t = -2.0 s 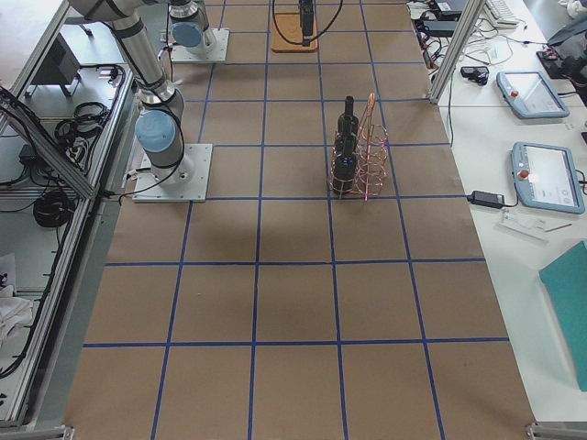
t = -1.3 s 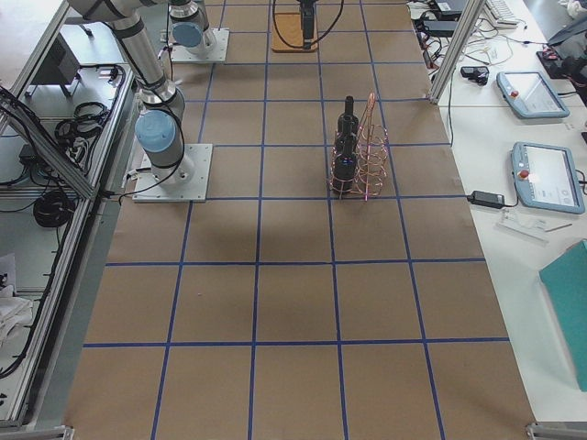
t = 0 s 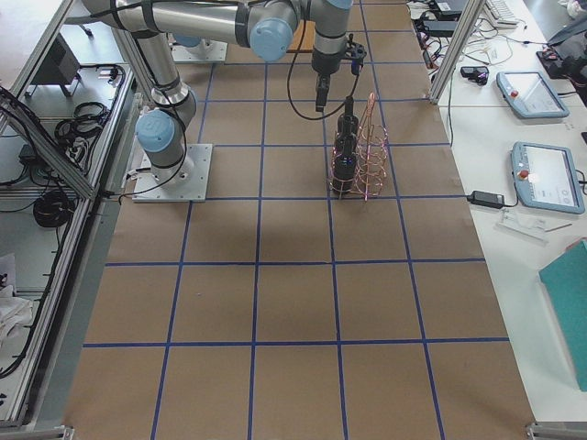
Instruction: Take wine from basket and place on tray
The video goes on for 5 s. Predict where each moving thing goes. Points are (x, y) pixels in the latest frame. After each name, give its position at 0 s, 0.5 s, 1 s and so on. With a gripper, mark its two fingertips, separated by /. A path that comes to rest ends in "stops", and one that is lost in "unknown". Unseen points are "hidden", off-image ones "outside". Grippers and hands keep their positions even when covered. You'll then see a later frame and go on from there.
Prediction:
dark wine bottle: (346, 149) (346, 149) (346, 149) (345, 142) (344, 125) (342, 108) (320, 83) (301, 70) (284, 61) (283, 68) (282, 70)
right gripper: (319, 112)/(320, 104) (331, 117)/(331, 110) (342, 121)/(343, 115) (348, 114)/(348, 108) (346, 93)/(346, 88) (344, 73)/(344, 68) (320, 48)/(320, 44) (300, 38)/(300, 34) (284, 33)/(284, 29) (283, 39)/(283, 36) (292, 40)/(292, 36)

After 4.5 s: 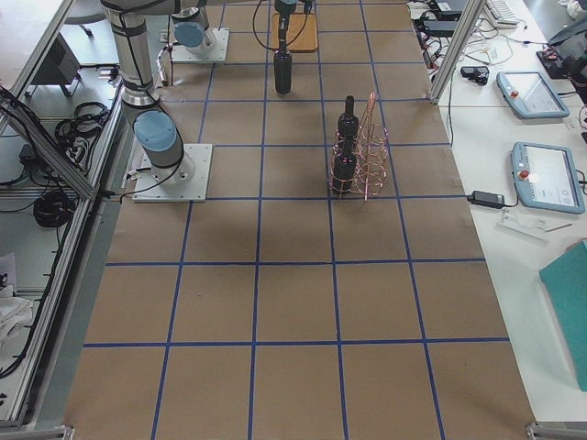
right gripper: (283, 39)/(283, 36) (291, 40)/(291, 36) (300, 41)/(300, 36) (305, 46)/(305, 40) (309, 53)/(309, 47) (312, 58)/(312, 51) (311, 59)/(311, 53) stops
left gripper: outside outside outside outside outside outside (287, 28)/(287, 23) (283, 37)/(283, 32) (279, 46)/(280, 40) stops

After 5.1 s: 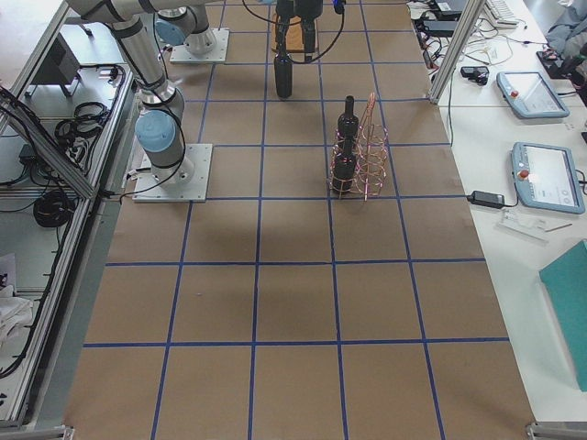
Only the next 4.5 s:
dark wine bottle: (283, 71) (290, 45) (297, 19) (300, 6) (299, 10) (299, 13) stops

